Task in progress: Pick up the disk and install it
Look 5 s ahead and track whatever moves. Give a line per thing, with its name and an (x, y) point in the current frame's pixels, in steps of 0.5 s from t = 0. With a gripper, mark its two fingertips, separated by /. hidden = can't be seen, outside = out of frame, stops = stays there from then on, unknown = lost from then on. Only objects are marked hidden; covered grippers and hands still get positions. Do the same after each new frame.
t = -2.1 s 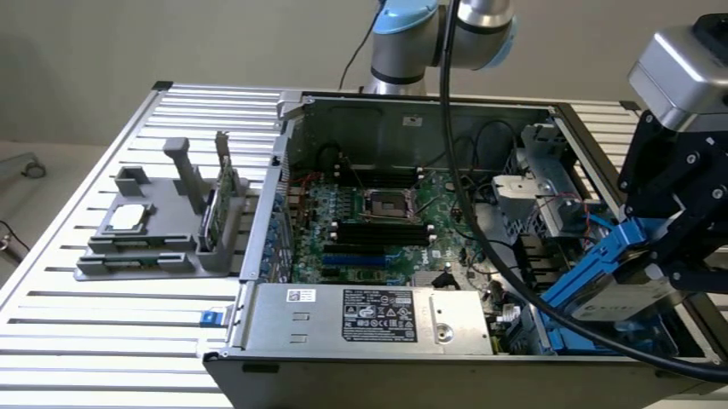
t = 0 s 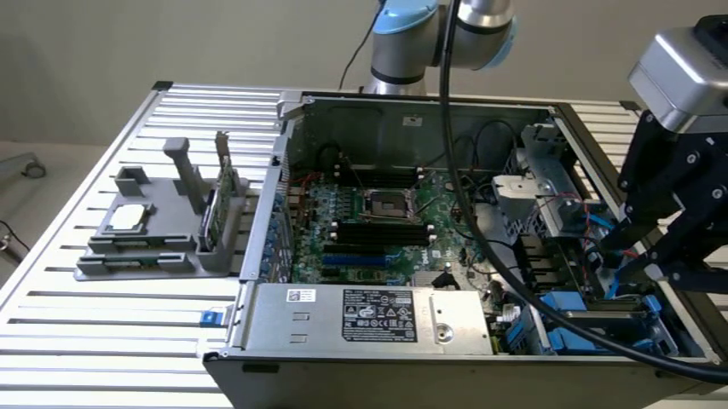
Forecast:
gripper: (610, 246)/(628, 284) (620, 263)/(625, 272) (625, 273)/(625, 274) (626, 279)/(626, 280) (623, 285)/(623, 285) (618, 290)/(619, 290) (614, 295)/(614, 296) (610, 300)/(610, 301) (606, 305)/(606, 305) (602, 308)/(602, 309) (597, 310)/(597, 311)

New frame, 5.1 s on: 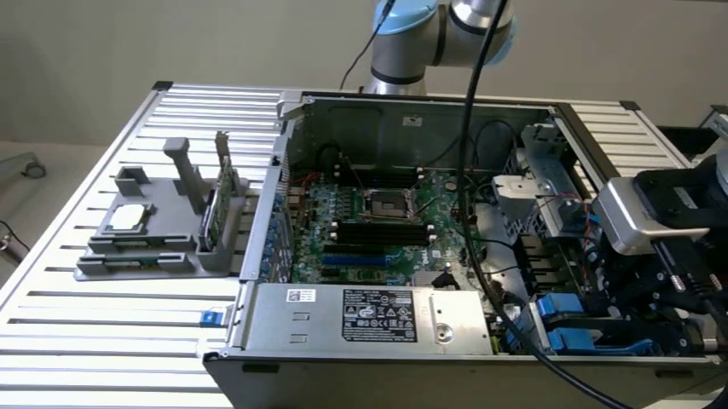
gripper: (596, 311)/(596, 311) (596, 311)/(596, 312) (594, 313)/(594, 314) (595, 311)/(595, 312) (606, 301)/(606, 301) (617, 290)/(617, 290) stops

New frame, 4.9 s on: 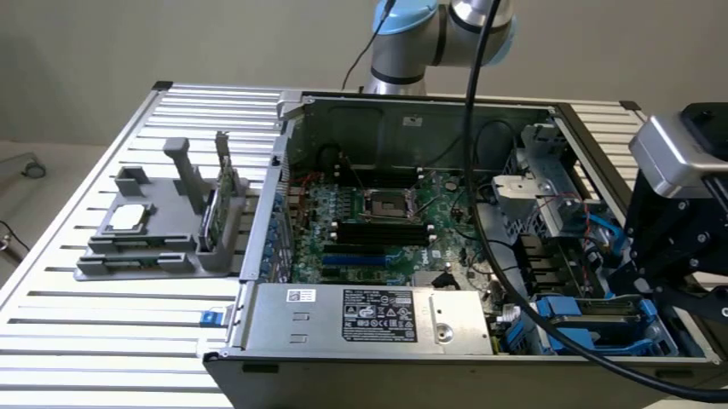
gripper: (619, 288)/(619, 288) (619, 289)/(619, 289) (620, 289)/(620, 290) (621, 290)/(621, 291) (622, 292)/(622, 292) (623, 293)/(623, 294) (622, 294)/(622, 294) (613, 294)/(613, 294) (605, 293)/(605, 293) stops

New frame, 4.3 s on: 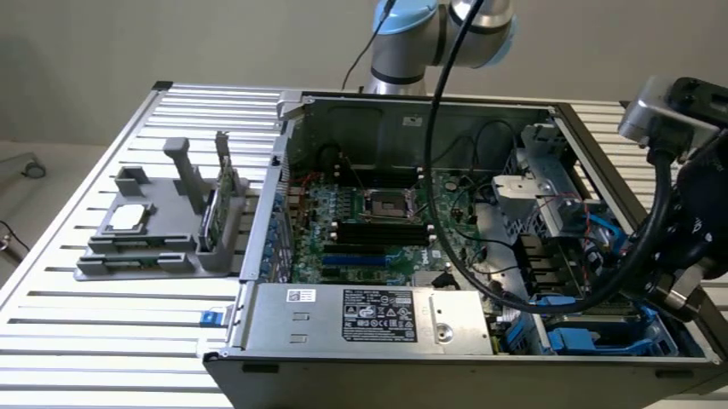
gripper: (602, 292)/(602, 293) (601, 291)/(601, 291) (602, 289)/(602, 289) (603, 287)/(603, 288) (604, 286)/(604, 286) (606, 284)/(605, 285) (607, 283)/(607, 283) (609, 281)/(609, 282) (611, 280)/(611, 280) stops

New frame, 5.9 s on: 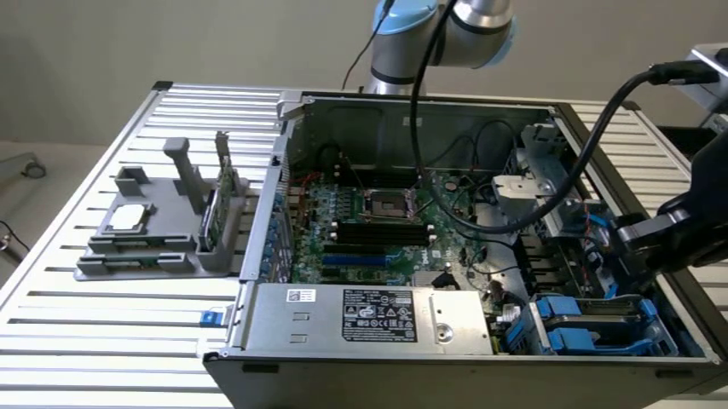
gripper: (621, 278)/(620, 278) (628, 278)/(618, 279) (641, 279)/(611, 278) (648, 281)/(610, 277) (650, 284)/(612, 278) (646, 287)/(618, 280) (648, 291)/(619, 282) (647, 295)/(619, 285) (646, 300)/(618, 288) (644, 305)/(617, 291) (644, 309)/(618, 294)

